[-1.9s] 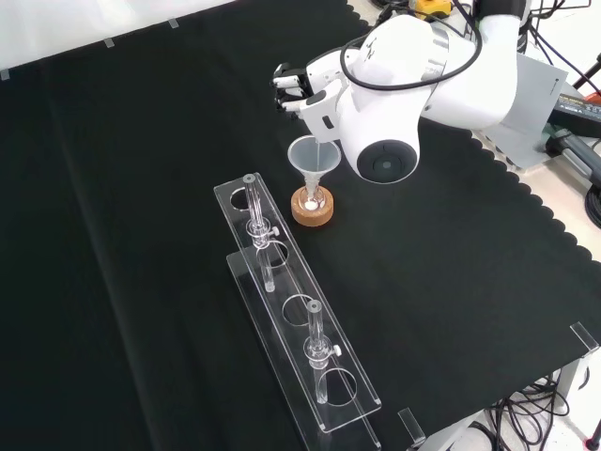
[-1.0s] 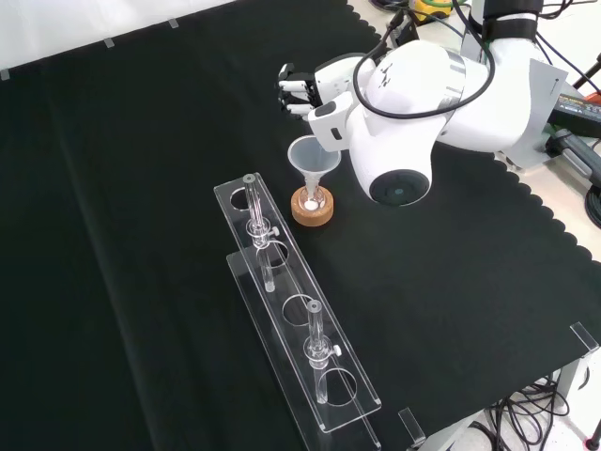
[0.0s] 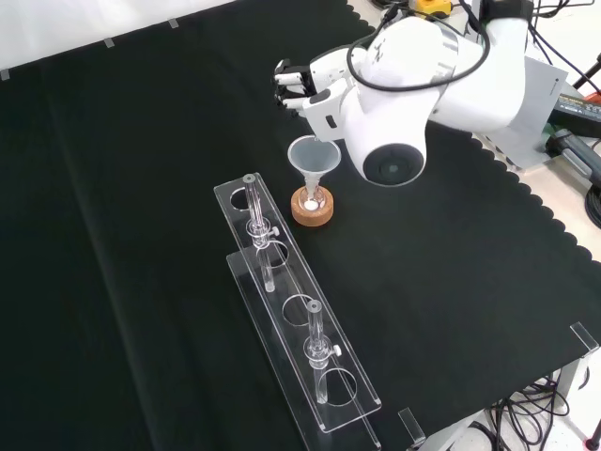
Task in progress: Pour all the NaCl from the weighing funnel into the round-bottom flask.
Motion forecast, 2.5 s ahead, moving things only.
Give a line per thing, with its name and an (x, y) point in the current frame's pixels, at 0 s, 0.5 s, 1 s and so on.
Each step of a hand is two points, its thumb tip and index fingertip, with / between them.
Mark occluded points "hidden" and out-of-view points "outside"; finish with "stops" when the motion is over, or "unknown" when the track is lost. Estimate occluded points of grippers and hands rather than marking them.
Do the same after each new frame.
clear glass weighing funnel: (318, 114) (317, 110) (313, 106) (310, 102) (304, 96) (300, 92)
white five-fingered robot hand: (335, 100)/(297, 112) (335, 102)/(295, 108) (332, 102)/(291, 101) (329, 100)/(286, 94) (325, 96)/(282, 88) (320, 95)/(279, 84)

